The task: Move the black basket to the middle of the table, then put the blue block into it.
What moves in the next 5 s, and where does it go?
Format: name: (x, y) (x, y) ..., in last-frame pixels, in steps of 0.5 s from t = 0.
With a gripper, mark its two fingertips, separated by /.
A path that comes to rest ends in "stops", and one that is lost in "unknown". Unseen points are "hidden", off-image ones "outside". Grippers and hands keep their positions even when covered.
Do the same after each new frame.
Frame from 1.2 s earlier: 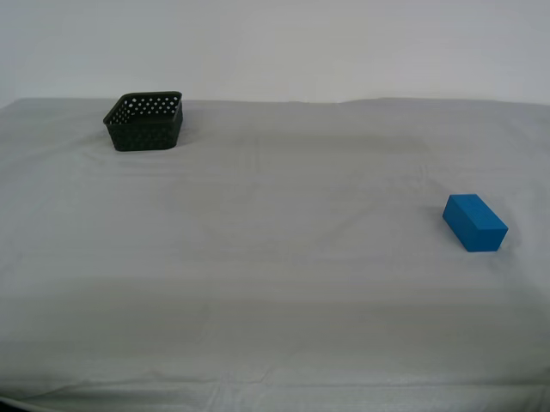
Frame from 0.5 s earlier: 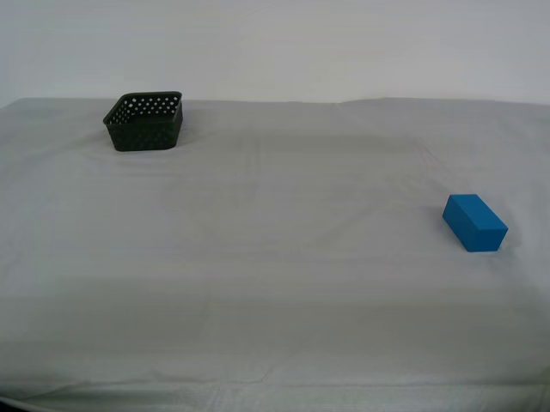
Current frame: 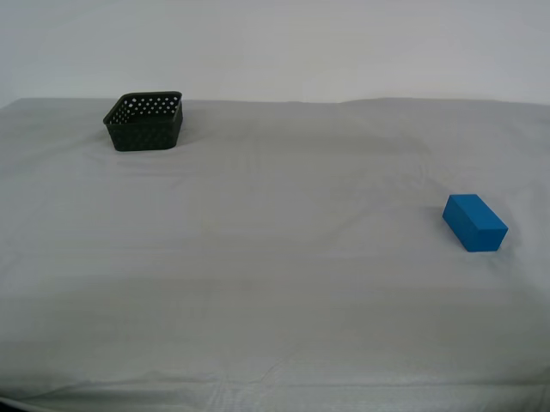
black perforated basket: (144, 121) (144, 121) (144, 121) (144, 121) (144, 121) (147, 109) (169, 89) (221, 104) (250, 136) (259, 172) (264, 191)
left gripper: outside (75, 49)/(77, 46) (87, 98)/(103, 97) (101, 123)/(123, 121) (111, 128)/(124, 126) (117, 111)/(121, 110) (133, 88)/(137, 87) (179, 99)/(184, 96) (207, 122)/(217, 119) (217, 146)/(235, 143) (225, 150)/(247, 148)

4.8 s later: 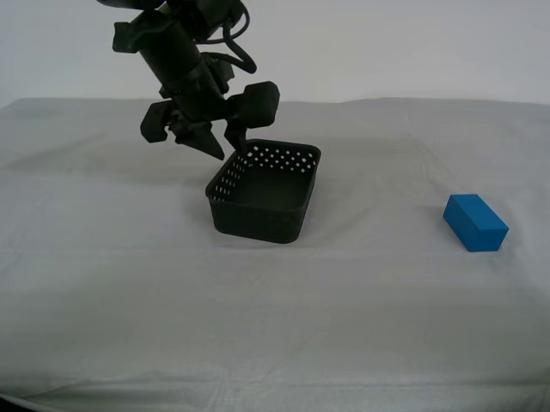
blue block: (474, 222) (474, 222) (474, 222) (475, 222) (477, 222) (453, 175) (351, 77) (315, 93) (298, 137) (282, 182) (283, 181)
left gripper: (223, 159)/(245, 156) (227, 139)/(249, 136) (232, 118)/(253, 117) (235, 102)/(257, 101) (234, 102)/(255, 101) (188, 93)/(209, 93) (100, 88)/(122, 88) (80, 90)/(102, 90) (77, 93)/(100, 94) stops
right gripper: outside outside outside (451, 220)/(492, 224) (457, 226)/(492, 225) (434, 179)/(468, 179) (332, 81)/(365, 85) (291, 82)/(324, 87) (268, 107)/(302, 114) (244, 132)/(279, 140) (242, 134)/(282, 142)

